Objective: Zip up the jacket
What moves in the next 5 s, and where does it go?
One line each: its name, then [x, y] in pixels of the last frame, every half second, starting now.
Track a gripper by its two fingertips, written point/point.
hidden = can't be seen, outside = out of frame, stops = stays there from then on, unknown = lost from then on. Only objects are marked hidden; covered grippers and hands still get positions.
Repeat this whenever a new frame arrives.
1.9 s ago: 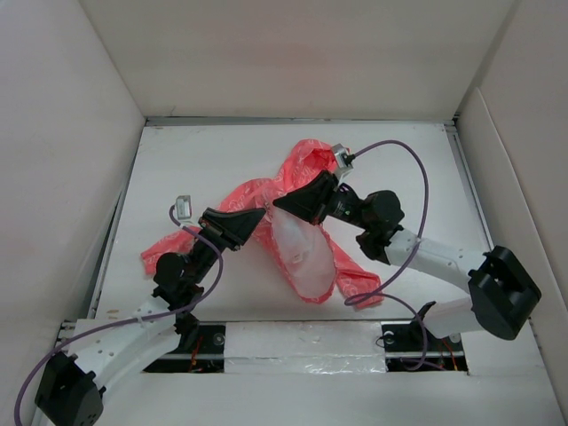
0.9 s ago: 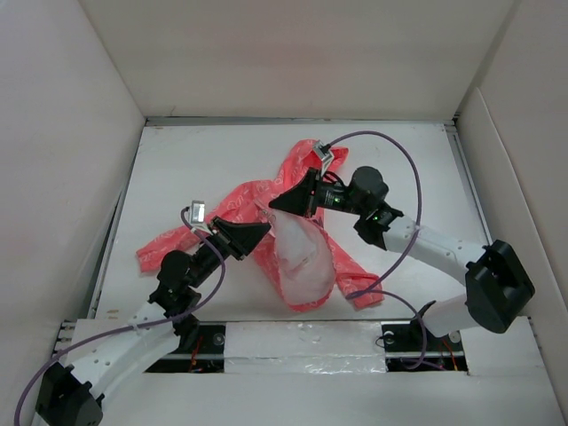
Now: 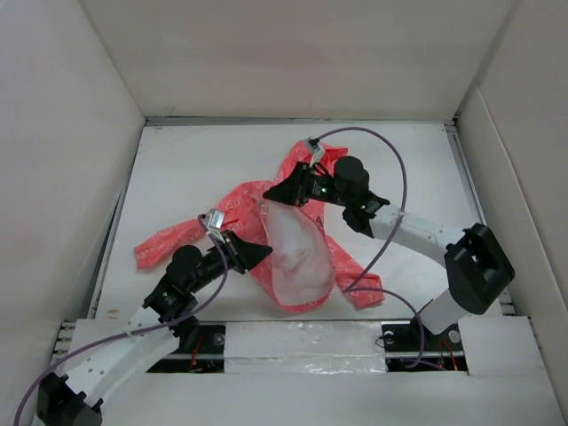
pink hooded jacket: [280, 228] [280, 229] [280, 229] [281, 226] [282, 210] stops
robot's left gripper: [270, 247]/[272, 247] [265, 253]/[267, 253] [233, 223]/[239, 219] [211, 225]/[225, 205] [232, 182]/[234, 180] [224, 172]/[238, 157] [227, 176]/[236, 168] [229, 200]/[238, 193] [239, 223]/[245, 213] [232, 234]/[240, 221] [213, 217]/[228, 202]
robot's right gripper: [263, 196]/[264, 196] [282, 221]/[285, 219] [297, 208]/[298, 207] [326, 225]/[332, 221] [330, 231]/[336, 227] [324, 227]/[324, 226] [282, 173]/[293, 166] [277, 182]/[283, 177] [286, 213]/[286, 213] [291, 283]/[291, 283] [295, 308]/[313, 294]

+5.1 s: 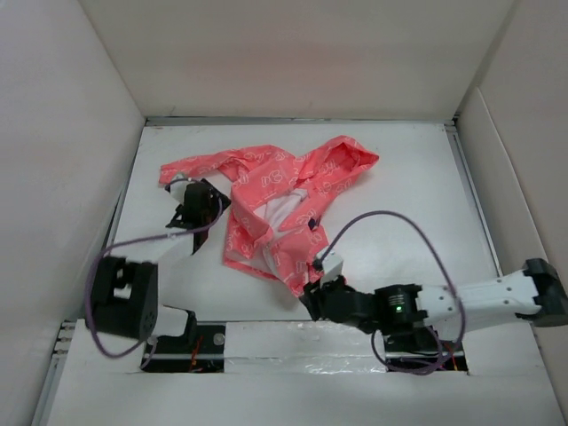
pink hooded jacket: [282, 206] [284, 204] [292, 199] stops
robot's left gripper: [211, 211]/[226, 196] [238, 174]/[250, 163] [226, 153]/[246, 136] [244, 231]/[250, 224] [250, 234]/[255, 224] [253, 232]/[258, 222] [257, 226]/[261, 219] [259, 221]/[260, 219] [257, 223]/[259, 221] [259, 228]/[261, 226] [259, 229]/[260, 227]
robot's right gripper: [300, 295]/[312, 286] [325, 257]/[333, 253] [324, 246]/[327, 244] [318, 250]/[318, 250] [316, 254]/[316, 254] [316, 254]/[316, 254] [314, 257]/[314, 257] [302, 255]/[303, 254] [270, 253]/[271, 252] [264, 237]/[267, 234] [258, 245]/[261, 243]

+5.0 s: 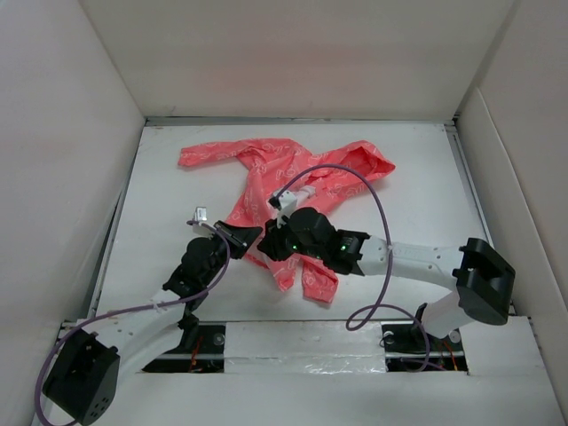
robot's right gripper: [258, 245]/[261, 243] [260, 246]/[263, 244] [260, 243]/[263, 241] [259, 243]/[263, 241] [261, 242]/[261, 242] [265, 236]/[265, 236] [265, 231]/[265, 231] [260, 246]/[267, 241] [261, 249]/[267, 245] [263, 245]/[263, 245] [271, 229]/[271, 229]

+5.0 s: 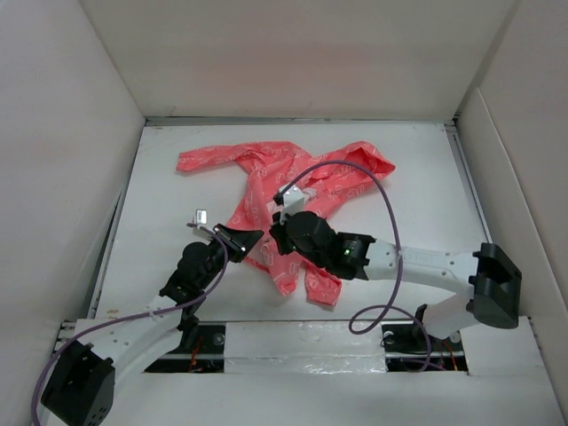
robot's left gripper: [261, 232]/[262, 230] [261, 232]/[262, 231] [261, 233]/[262, 231] [262, 233]/[263, 232] [262, 233]/[263, 231] [261, 233]/[262, 231] [260, 238]/[262, 236] [257, 244]/[259, 242] stops
robot's right gripper: [271, 229]/[271, 229] [258, 252]/[262, 248] [262, 252]/[271, 244] [261, 253]/[268, 246] [265, 246]/[265, 246] [268, 243]/[268, 243] [294, 211]/[294, 211] [271, 237]/[274, 232] [269, 253]/[274, 248] [269, 253]/[275, 246] [265, 258]/[270, 250]

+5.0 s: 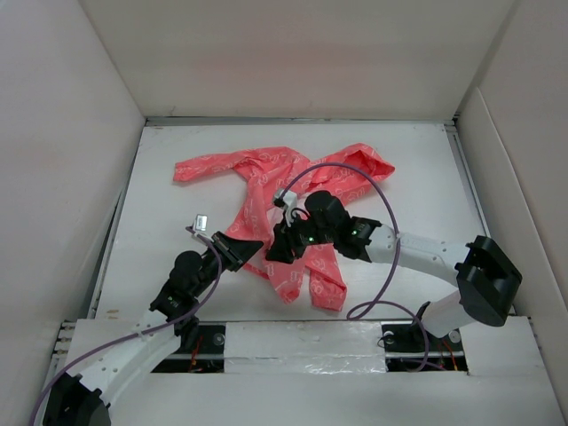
robot's left gripper: [260, 242]/[261, 241] [260, 242]/[261, 241] [260, 242]/[261, 241] [260, 242]/[261, 241] [260, 243]/[261, 241] [260, 244]/[261, 243] [260, 244]/[262, 243] [260, 245]/[262, 244] [260, 245]/[261, 244] [255, 241]/[256, 240] [270, 243]/[276, 236]
robot's right gripper: [265, 258]/[270, 250] [267, 255]/[272, 248] [270, 258]/[272, 254] [272, 253]/[272, 251] [273, 247]/[274, 246] [270, 246]/[275, 239] [267, 247]/[270, 243] [268, 249]/[269, 247] [270, 244]/[270, 244] [303, 217]/[303, 217] [301, 216]/[301, 216]

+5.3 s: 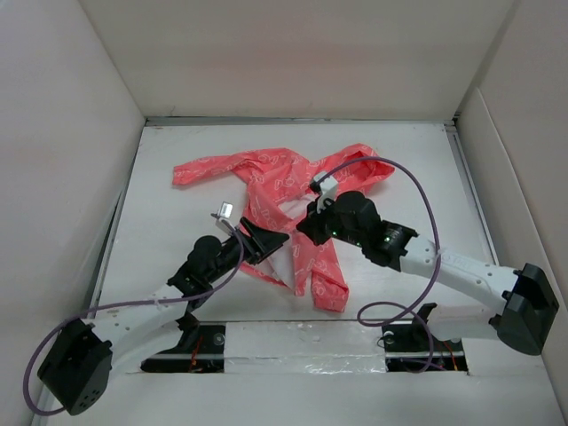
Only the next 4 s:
pink hooded jacket: [294, 209] [294, 209] [295, 210] [296, 216] [301, 221] [333, 213] [341, 207] [328, 214] [327, 217]
robot's left gripper: [280, 241]/[287, 234] [286, 230]/[291, 224] [291, 227]/[292, 225] [279, 237]/[281, 236] [255, 222]/[257, 221] [149, 194]/[150, 194] [221, 194]/[231, 192] [229, 201]/[253, 195] [210, 204]/[233, 197]
robot's right gripper: [296, 226]/[296, 226] [294, 231]/[294, 231] [294, 233]/[294, 233] [302, 219]/[302, 219] [327, 172]/[327, 172] [403, 136]/[403, 136] [370, 132]/[370, 132] [362, 155]/[390, 151] [417, 177]/[449, 177]

